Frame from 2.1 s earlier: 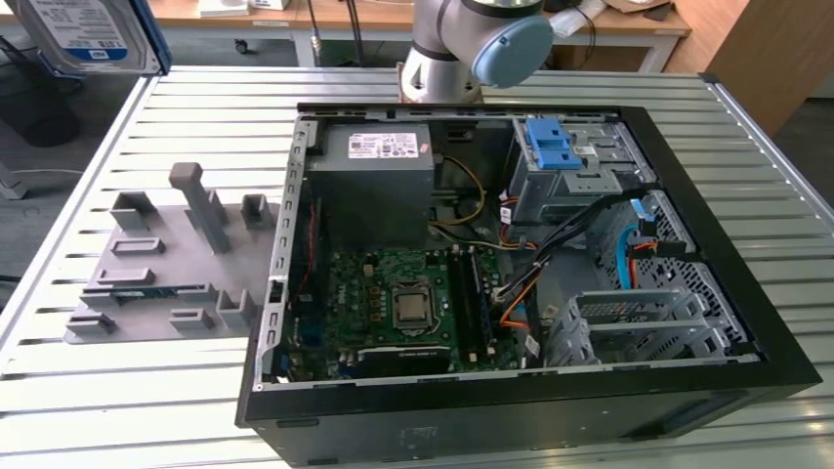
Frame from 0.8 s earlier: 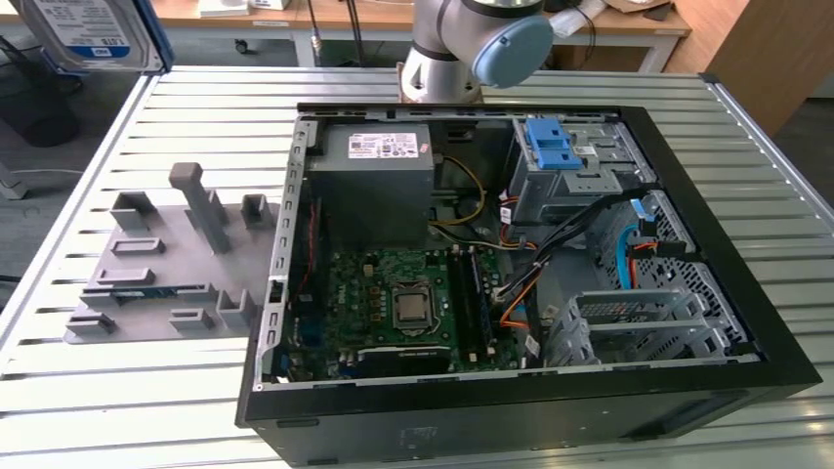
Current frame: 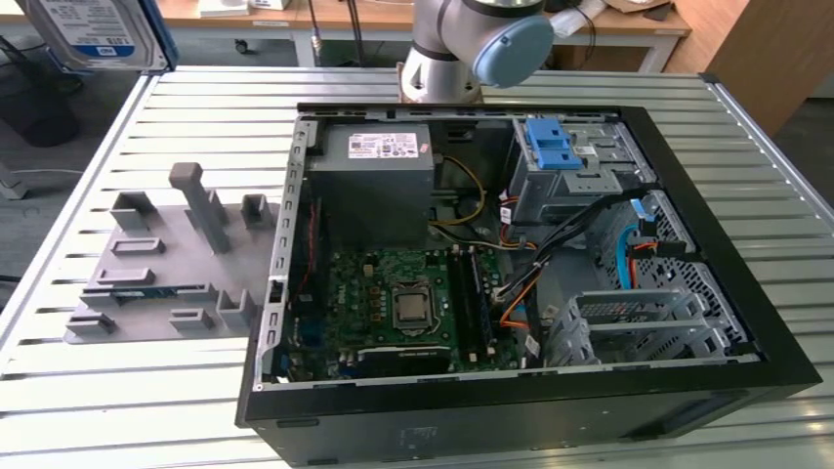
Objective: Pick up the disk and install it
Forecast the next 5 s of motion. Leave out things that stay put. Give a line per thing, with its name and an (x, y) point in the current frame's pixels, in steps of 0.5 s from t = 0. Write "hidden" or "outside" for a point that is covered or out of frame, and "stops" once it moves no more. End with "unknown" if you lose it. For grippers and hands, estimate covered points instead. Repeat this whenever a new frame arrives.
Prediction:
hard disk in blue caddy: (94, 31) (101, 31) (108, 31) (115, 31) (123, 31) (128, 32) (134, 34) (140, 35) stops

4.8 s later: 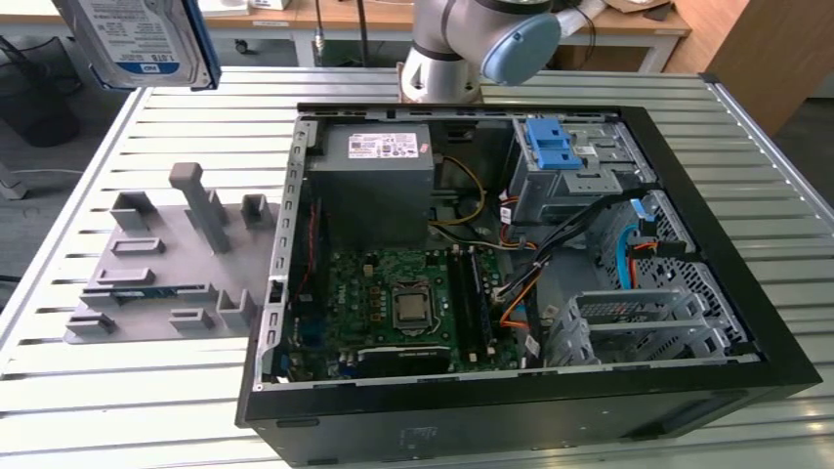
hard disk in blue caddy: (139, 39) (141, 39) (142, 39) (143, 39) (145, 39) (147, 39) (150, 39) (152, 39) stops

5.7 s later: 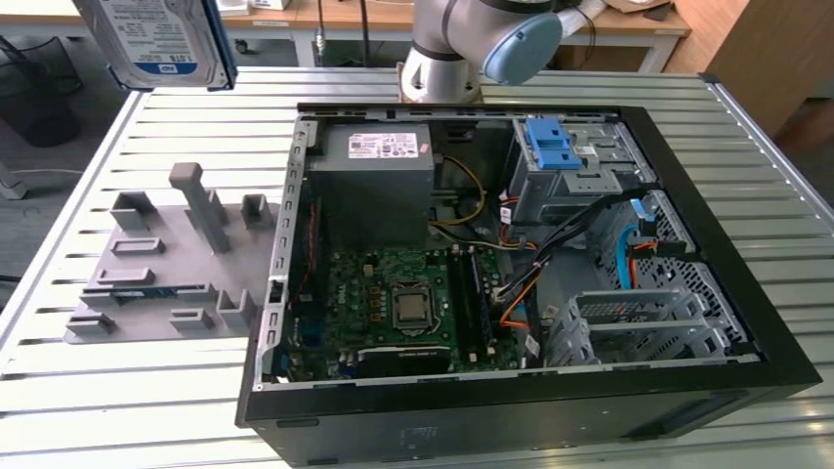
hard disk in blue caddy: (159, 39) (160, 39) (160, 39) (162, 39) (164, 39) (169, 39) (172, 39) stops

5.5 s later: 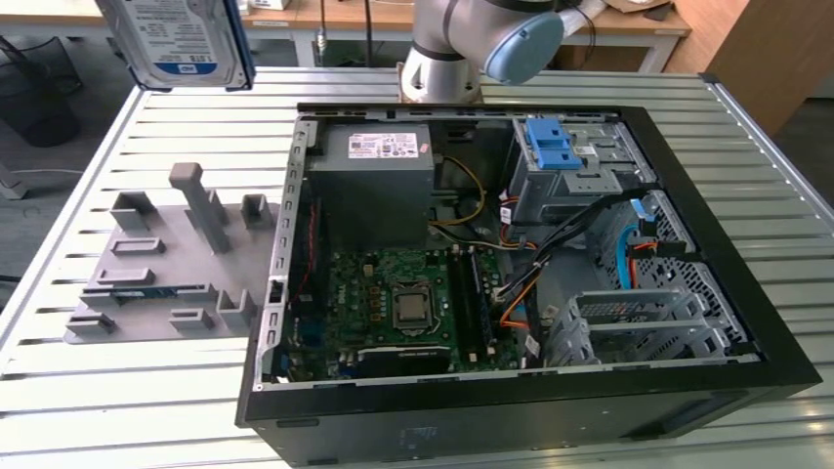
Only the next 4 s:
hard disk in blue caddy: (180, 39) (182, 40) (185, 41) (188, 42) (190, 43) (196, 43) (202, 43) (208, 43) (214, 43)

